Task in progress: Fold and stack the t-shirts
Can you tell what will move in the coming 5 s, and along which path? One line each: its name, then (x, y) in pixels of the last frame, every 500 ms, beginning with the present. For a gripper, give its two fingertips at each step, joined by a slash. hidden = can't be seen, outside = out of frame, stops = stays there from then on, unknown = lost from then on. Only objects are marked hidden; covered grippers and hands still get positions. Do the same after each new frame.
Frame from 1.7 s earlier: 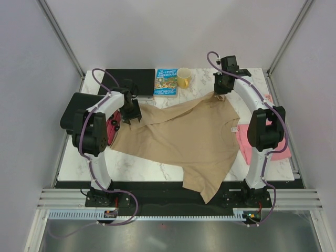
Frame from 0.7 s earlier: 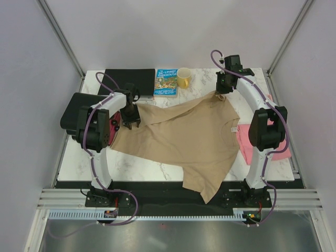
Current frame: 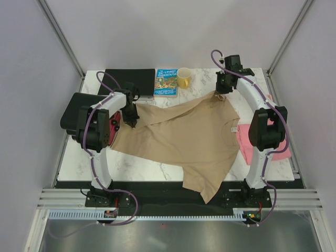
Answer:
tan t-shirt: (186, 139) (186, 138) (188, 127) (187, 115) (184, 112) (190, 123) (192, 118) (195, 117) (204, 129) (195, 138) (183, 143)
robot's left gripper: (134, 127)/(134, 127) (134, 116)/(134, 116) (127, 89)/(127, 89) (110, 85)/(110, 85) (95, 89)/(95, 89) (84, 92)/(84, 92) (106, 90)/(106, 90) (100, 96)/(100, 96) (92, 94)/(92, 94) (117, 101)/(117, 101) (125, 109)/(125, 109)
robot's right gripper: (216, 93)/(216, 93) (219, 93)/(219, 93) (224, 85)/(224, 85) (250, 59)/(250, 59) (276, 72)/(276, 72) (299, 80)/(299, 80) (264, 81)/(264, 81) (291, 75)/(291, 75) (317, 84)/(317, 84) (256, 86)/(256, 86) (238, 100)/(238, 100)

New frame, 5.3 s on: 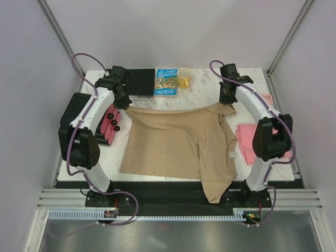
robot's left gripper: (125, 108)/(125, 108) (132, 103)/(132, 103) (135, 97)/(135, 97) (134, 100)/(136, 99) (132, 96)/(135, 95) (143, 119)/(143, 119) (146, 128)/(146, 128) (149, 136)/(149, 136) (149, 136)/(149, 136) (150, 133)/(151, 133) (151, 137)/(151, 137)
robot's right gripper: (225, 104)/(225, 104) (224, 88)/(224, 88) (220, 89)/(220, 89) (219, 89)/(219, 89) (214, 83)/(220, 83) (226, 94)/(226, 94) (224, 102)/(224, 102) (226, 100)/(226, 100) (228, 93)/(228, 93) (235, 96)/(236, 96) (229, 102)/(229, 102)

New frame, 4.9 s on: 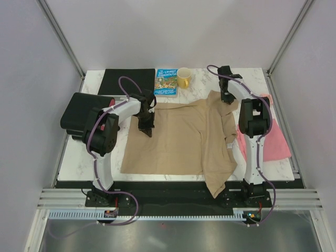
robot's left gripper: (151, 136)/(151, 136) (152, 137)/(152, 137) (151, 138)/(151, 138) (145, 118)/(147, 118) (133, 105)/(137, 103) (132, 103)/(136, 102) (126, 104)/(131, 103) (128, 107)/(133, 106) (130, 108)/(133, 107) stops
robot's right gripper: (230, 103)/(230, 103) (227, 97)/(227, 97) (227, 95)/(228, 95) (228, 85)/(233, 85) (227, 86)/(235, 87) (233, 88)/(241, 89) (232, 87)/(241, 89) (232, 87)/(241, 89) (230, 89)/(239, 92) (228, 88)/(237, 91) (228, 87)/(234, 89)

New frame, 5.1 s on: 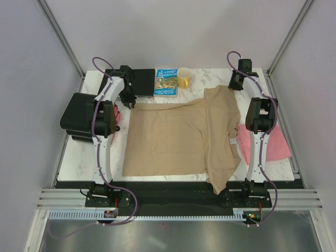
robot's left gripper: (131, 108)/(133, 107) (132, 108)/(133, 108) (133, 107)/(133, 107) (133, 106)/(133, 106) (132, 102)/(132, 102) (129, 95)/(129, 95) (128, 94)/(128, 94) (130, 90)/(130, 90) (132, 86)/(132, 86) (133, 93)/(133, 93) (132, 101)/(132, 101)
robot's right gripper: (230, 88)/(233, 89) (232, 88)/(232, 88) (232, 88)/(232, 88) (234, 82)/(234, 82) (234, 83)/(234, 83) (234, 84)/(234, 84) (233, 86)/(233, 86) (233, 86)/(233, 86) (232, 75)/(232, 75) (232, 84)/(232, 84) (229, 97)/(229, 97)

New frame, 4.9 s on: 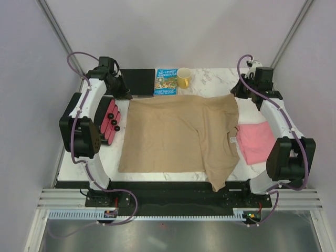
tan t-shirt: (182, 136) (182, 140) (182, 143) stops
robot's left gripper: (131, 98)/(131, 98) (128, 108)/(128, 108) (124, 110)/(124, 110) (126, 113)/(126, 113) (123, 115)/(126, 114) (133, 110)/(136, 109) (146, 116)/(148, 116) (145, 118)/(148, 118) stops
robot's right gripper: (231, 91)/(231, 91) (235, 109)/(235, 109) (241, 115)/(241, 115) (236, 124)/(236, 124) (236, 124)/(239, 125) (228, 113)/(232, 115) (217, 109)/(223, 111) (215, 110)/(221, 112) (215, 113)/(220, 115) (215, 117)/(215, 117) (212, 112)/(212, 112)

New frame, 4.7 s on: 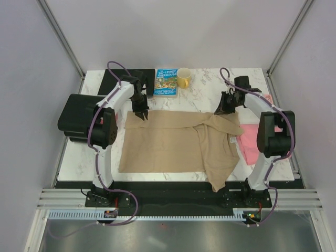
robot's left gripper: (145, 119)/(147, 119) (145, 119)/(147, 119) (145, 119)/(147, 119) (145, 119)/(147, 119) (144, 122)/(146, 122) (144, 115)/(146, 115) (145, 115)/(147, 114) (155, 104)/(157, 104) (159, 92)/(161, 91) (155, 93)/(158, 91) (152, 108)/(155, 107)
robot's right gripper: (215, 113)/(215, 113) (209, 122)/(209, 122) (212, 133)/(215, 133) (213, 123)/(217, 123) (220, 130)/(222, 130) (226, 135)/(229, 135) (227, 123)/(231, 123) (220, 107)/(224, 108) (229, 93)/(233, 95) (216, 97)/(219, 100) (204, 93)/(207, 96)

